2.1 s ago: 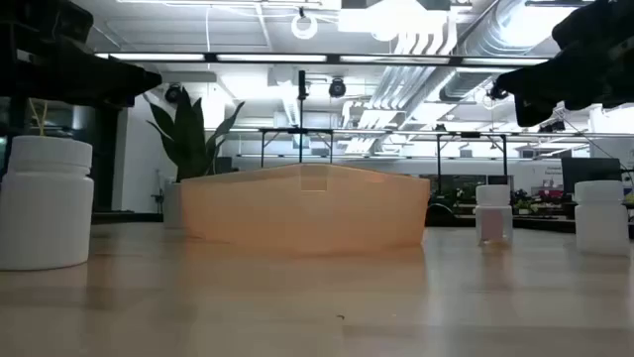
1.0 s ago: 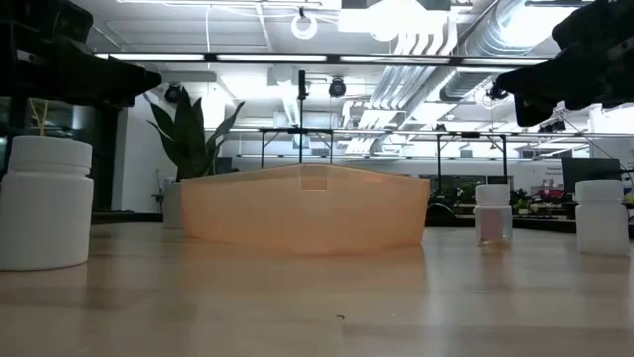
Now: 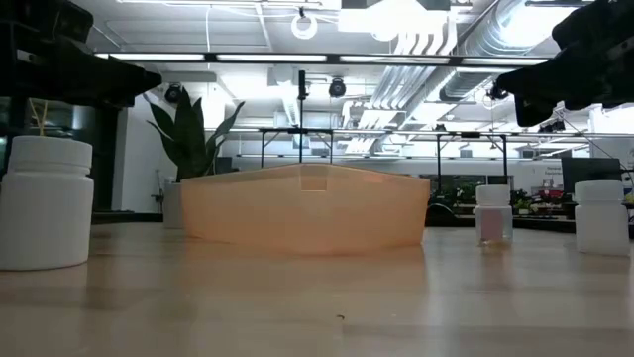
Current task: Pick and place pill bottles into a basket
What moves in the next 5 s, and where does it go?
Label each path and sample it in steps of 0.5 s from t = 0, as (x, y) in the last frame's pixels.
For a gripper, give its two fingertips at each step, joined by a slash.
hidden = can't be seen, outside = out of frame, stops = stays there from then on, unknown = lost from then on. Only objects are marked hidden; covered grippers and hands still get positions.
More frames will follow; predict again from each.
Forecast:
robot's left gripper: (162, 82)/(143, 75) (162, 82)/(143, 75) (162, 82)/(143, 75) (162, 82)/(143, 75) (162, 82)/(143, 75) (162, 82)/(143, 75) (163, 74)/(145, 68) (169, 77)/(157, 75) (169, 83)/(157, 82) stops
robot's right gripper: (497, 78)/(497, 79) (497, 78)/(497, 79) (497, 78)/(497, 79) (497, 78)/(497, 79) (497, 78)/(497, 79) (496, 71)/(496, 72) (483, 75)/(482, 76) (482, 36)/(476, 54) (441, 59)/(434, 74) (450, 96)/(442, 110) (471, 153)/(457, 158)

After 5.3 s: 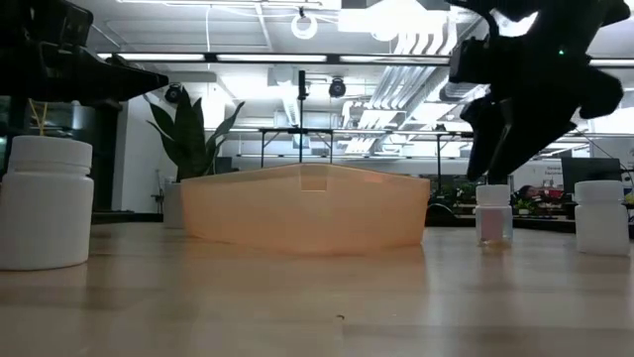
clear pill bottle with pink label: (493, 215) (493, 215) (493, 215) (468, 186) (395, 101) (376, 180) hidden hidden hidden hidden hidden
robot's right gripper: (482, 180)/(465, 179) (490, 207)/(471, 202) (494, 211)/(477, 205) (488, 206)/(479, 204) (390, 88)/(386, 96) (375, 170)/(372, 172) (392, 186)/(387, 189) (389, 184)/(384, 188) (378, 166)/(373, 171) (474, 132)/(468, 141) (569, 160)/(548, 160)

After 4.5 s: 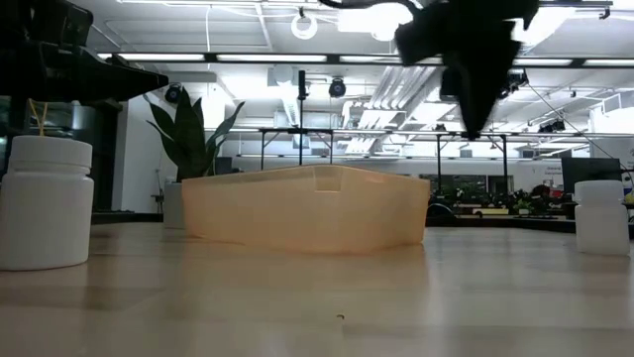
white pill bottle: (601, 218) (601, 218) (601, 218) (601, 218) (603, 218) (566, 204) (389, 105) (352, 161) hidden hidden hidden
robot's right gripper: (474, 132)/(468, 141) (569, 160)/(548, 160) (601, 195)/(572, 188) (627, 217)/(594, 208) (613, 218)/(587, 211) (579, 213)/(565, 211) (369, 79)/(366, 88) (336, 157)/(334, 162) (364, 184)/(360, 188) (366, 185)/(363, 189) (360, 164)/(356, 170)

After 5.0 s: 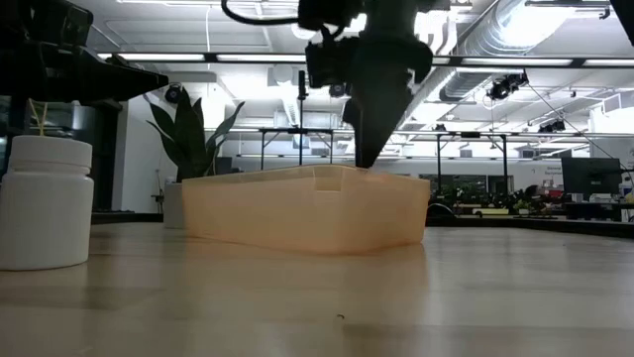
translucent pill bottle: hidden hidden hidden hidden hidden hidden hidden hidden hidden (399, 81) (345, 114)
robot's right gripper: (360, 164)/(356, 170) (454, 148)/(446, 155) outside outside outside outside outside outside outside (502, 118)/(489, 138) (344, 91)/(342, 100)

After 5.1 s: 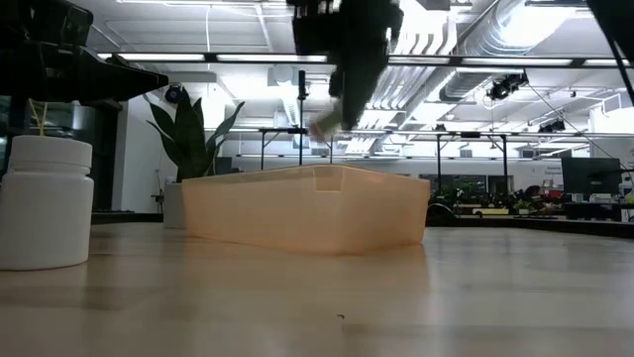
translucent pill bottle: (331, 122) (363, 167) hidden hidden hidden hidden hidden hidden hidden hidden hidden
robot's left gripper: (169, 83)/(157, 82) (169, 83)/(157, 82) (169, 83)/(157, 82) (169, 83)/(157, 82) (169, 83)/(157, 82) (169, 84)/(157, 81) (169, 84)/(157, 81) (169, 83)/(157, 81) (169, 81)/(157, 73) (165, 62)/(146, 46) (211, 26)/(191, 1)
robot's right gripper: (346, 119)/(344, 126) (385, 177)/(382, 181) (395, 176)/(392, 181) (409, 166)/(405, 171) (337, 29)/(336, 38) (381, 107)/(378, 113) (479, 78)/(472, 89) (512, 71)/(502, 81) stops

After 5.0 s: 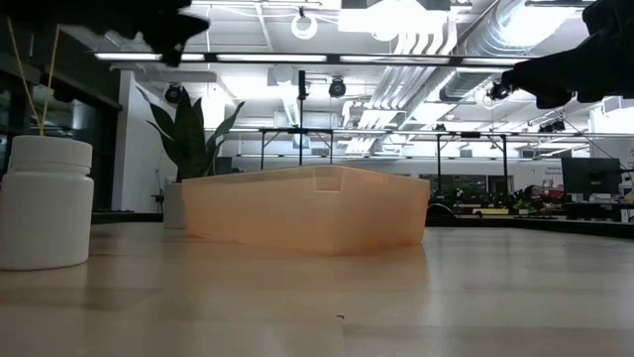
robot's left gripper: (211, 26)/(191, 1) (244, 41)/outside (87, 111)/(104, 80) (36, 123)/(60, 110) (51, 157)/(49, 148) (65, 164)/(63, 158) (38, 183)/(25, 183) (52, 184)/(29, 184) (66, 184)/(43, 183) (52, 184)/(32, 182) (184, 112)/(171, 104)

